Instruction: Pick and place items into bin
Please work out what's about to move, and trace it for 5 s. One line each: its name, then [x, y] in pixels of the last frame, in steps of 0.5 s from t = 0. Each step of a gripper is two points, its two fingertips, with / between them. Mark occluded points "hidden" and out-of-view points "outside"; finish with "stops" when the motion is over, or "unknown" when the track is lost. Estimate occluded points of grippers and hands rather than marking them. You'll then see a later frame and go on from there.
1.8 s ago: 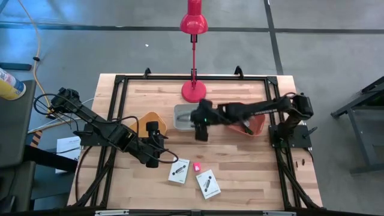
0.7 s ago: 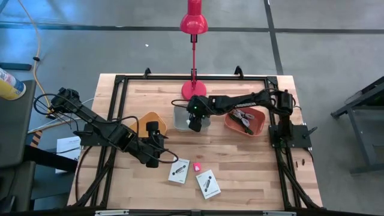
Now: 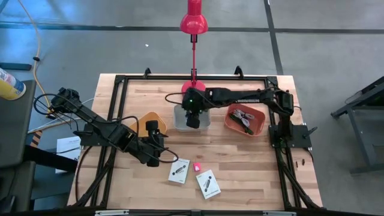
robot's right gripper: [186, 116]/[187, 111] [198, 140]/[197, 135] [198, 163]/[197, 158] [193, 171]/[192, 162] [195, 172]/[194, 162] [196, 173]/[195, 163] [196, 171]/[195, 162] [197, 172]/[196, 163] [197, 172]/[197, 162] [199, 170]/[198, 161] [204, 163]/[204, 154]

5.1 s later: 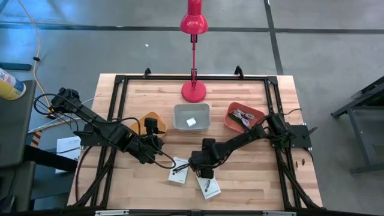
robot's right gripper: [204, 163]/[204, 154] [204, 163]/[204, 155] [204, 166]/[205, 156] [203, 167]/[204, 157] [203, 165]/[204, 157] [204, 165]/[205, 157] [203, 164]/[204, 155] [200, 149]/[202, 141] [196, 120]/[199, 112] [192, 110]/[196, 102] [186, 112]/[189, 107]

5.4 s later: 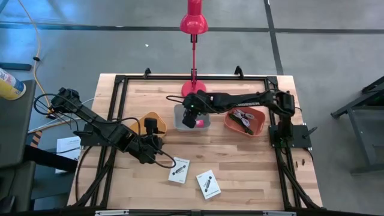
white product box: [208, 184] [208, 184] [208, 184] [208, 184] [208, 184] [208, 184] [208, 184] [207, 183] [205, 170] [207, 162] [211, 156]
robot's left gripper: [165, 133]/[164, 142] [170, 141]/[170, 151] [182, 156]/[181, 166] [190, 177]/[188, 187] [194, 183]/[193, 193] [197, 182]/[197, 193] [197, 180]/[198, 190] [197, 178]/[197, 188] [195, 178]/[195, 188] [190, 169]/[192, 178] [196, 160]/[197, 169]
robot's right gripper: [186, 112]/[188, 108] [199, 123]/[199, 118] [216, 153]/[215, 148] [223, 172]/[224, 167] [223, 183]/[223, 178] [223, 197]/[221, 191] [211, 193]/[210, 187] [208, 190]/[207, 185] [205, 173]/[206, 169] [205, 164]/[207, 160] [208, 165]/[209, 161]

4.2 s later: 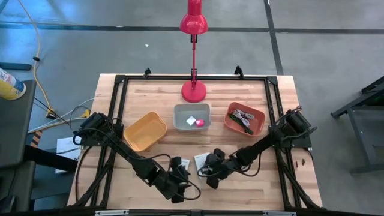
white product box: [204, 165] [208, 159] [212, 154] stops
robot's left gripper: [191, 176]/[191, 185] [193, 164]/[194, 173] [196, 160]/[198, 169] [191, 178]/[190, 187] [171, 170]/[170, 180] [169, 172]/[171, 180] [173, 174]/[176, 180] [168, 169]/[172, 174] [165, 168]/[169, 173] [168, 166]/[173, 170] [169, 165]/[174, 169]
robot's right gripper: [204, 169]/[206, 165] [207, 163]/[209, 159] [212, 166]/[213, 162] [212, 171]/[212, 166] [205, 180]/[205, 175] [200, 179]/[200, 175] [199, 180]/[200, 176] [200, 181]/[199, 171] [190, 184]/[190, 173] stops

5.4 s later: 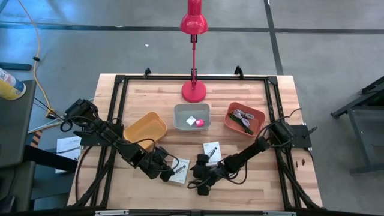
robot's left gripper: [167, 166]/[174, 174] [169, 170]/[177, 175] [169, 169]/[177, 175] [170, 169]/[177, 174] [171, 168]/[178, 173] [174, 169]/[181, 174] [172, 173]/[179, 178] [174, 170]/[182, 174] [176, 169]/[183, 173] [177, 170]/[184, 174] [179, 170]/[184, 173]

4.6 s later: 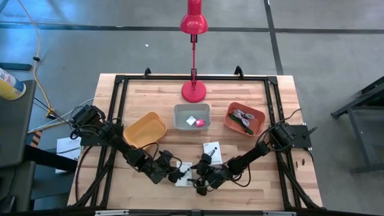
white product box: [184, 174] [183, 174] [183, 175] [183, 175] [186, 175] [184, 168] [168, 154] [153, 141] [141, 132] [143, 136] [143, 130]
robot's left gripper: [178, 170]/[185, 174] [180, 169]/[184, 172] [181, 170]/[182, 171] [182, 170]/[183, 171] [185, 171]/[186, 172] [184, 165]/[184, 166] [167, 151]/[167, 151] [147, 135]/[147, 136] [138, 128]/[138, 128] [142, 133]/[142, 134] [141, 125]/[141, 126]

